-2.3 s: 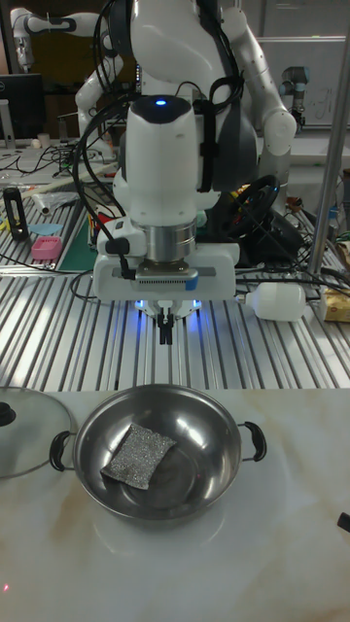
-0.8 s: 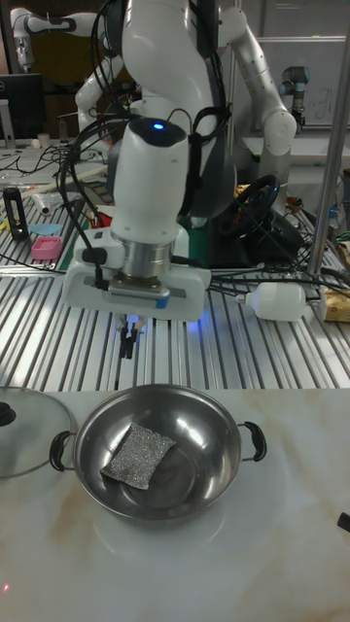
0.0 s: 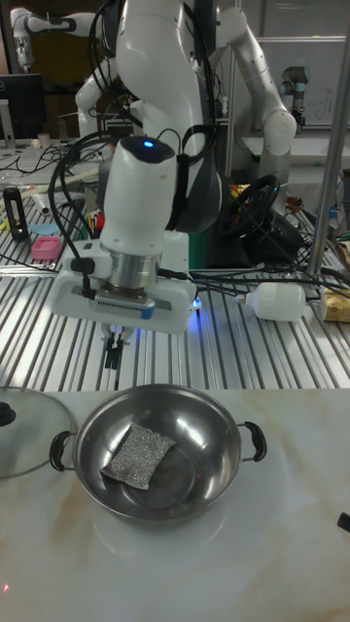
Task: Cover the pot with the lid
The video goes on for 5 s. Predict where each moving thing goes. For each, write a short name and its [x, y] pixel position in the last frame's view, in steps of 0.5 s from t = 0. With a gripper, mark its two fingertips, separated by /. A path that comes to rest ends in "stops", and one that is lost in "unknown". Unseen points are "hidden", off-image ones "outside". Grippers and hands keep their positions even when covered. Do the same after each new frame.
robot gripper: [108, 367]/[115, 368] [96, 371]/[103, 373] [87, 373]/[93, 375] [77, 374]/[84, 376] [68, 376]/[75, 378] [59, 378]/[66, 380] [46, 382]/[53, 383] [35, 384]/[42, 386] [26, 386]/[33, 388] outside outside

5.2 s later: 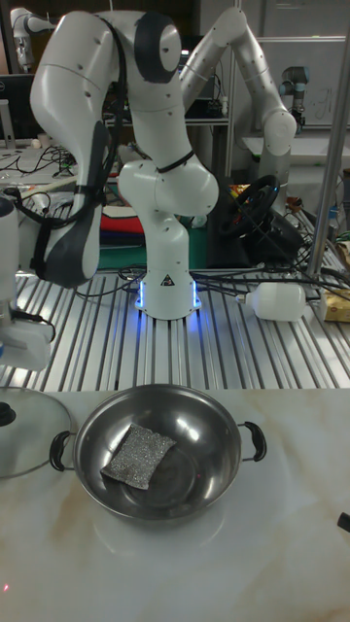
robot gripper: outside [2, 400]/[8, 401] [0, 397]/[6, 399] [0, 397]/[8, 399] [0, 398]/[10, 401] [0, 398]/[13, 403] [0, 399]/[16, 405] [0, 400]/[18, 407] [0, 401]/[21, 408] [0, 402]/[23, 411] [0, 404]/[23, 413]

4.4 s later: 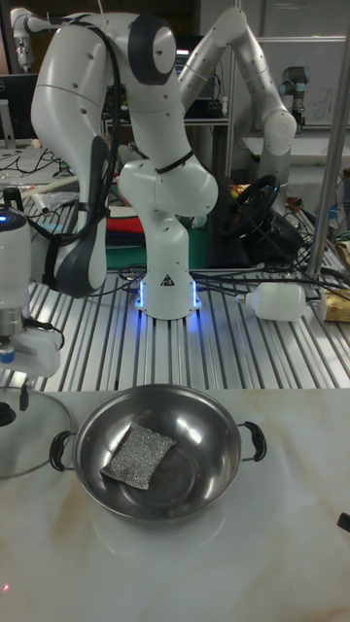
robot gripper: [0, 401]/[23, 410] [0, 404]/[23, 413] [0, 407]/[24, 415] [0, 408]/[24, 417] [0, 410]/[23, 418] [0, 411]/[23, 419] [0, 411]/[22, 420] [0, 412]/[16, 419] [0, 413]/[12, 418] [0, 413]/[11, 418] [0, 410]/[11, 414]

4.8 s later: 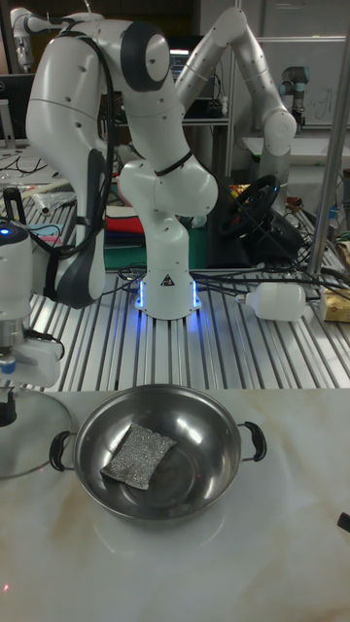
glass lid with black knob: [2, 432] [1, 423] [0, 414] [4, 404] [14, 393] [30, 390] [56, 397] [65, 401] [75, 406] [86, 411] [98, 412]
robot gripper: [0, 413]/[11, 418] [0, 404]/[10, 409] [0, 395]/[9, 400] [1, 385]/[13, 390] [5, 373]/[26, 378] [17, 369]/[44, 373] [42, 374]/[69, 379] [51, 378]/[79, 382] [62, 382]/[90, 387] [74, 386]/[102, 391] [85, 388]/[113, 392]

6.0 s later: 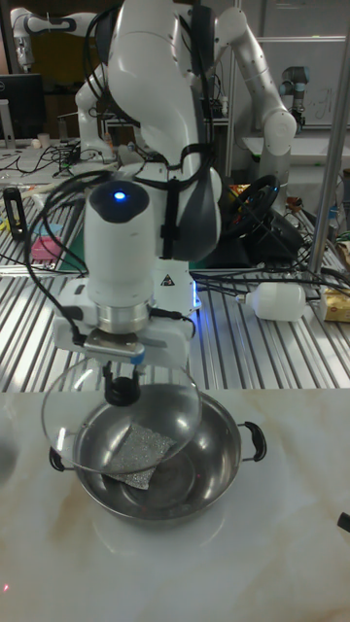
glass lid with black knob: [121, 414] [135, 425] [149, 435] [157, 442] [157, 445] [157, 446] [157, 447] [157, 449] stops
robot gripper: [108, 390]/[136, 394] [121, 399]/[149, 404] [134, 409]/[163, 414] [142, 415]/[171, 421] [142, 418]/[171, 425] [143, 419]/[171, 426] [143, 420]/[172, 427] [143, 422]/[172, 428] [143, 423]/[172, 429] stops

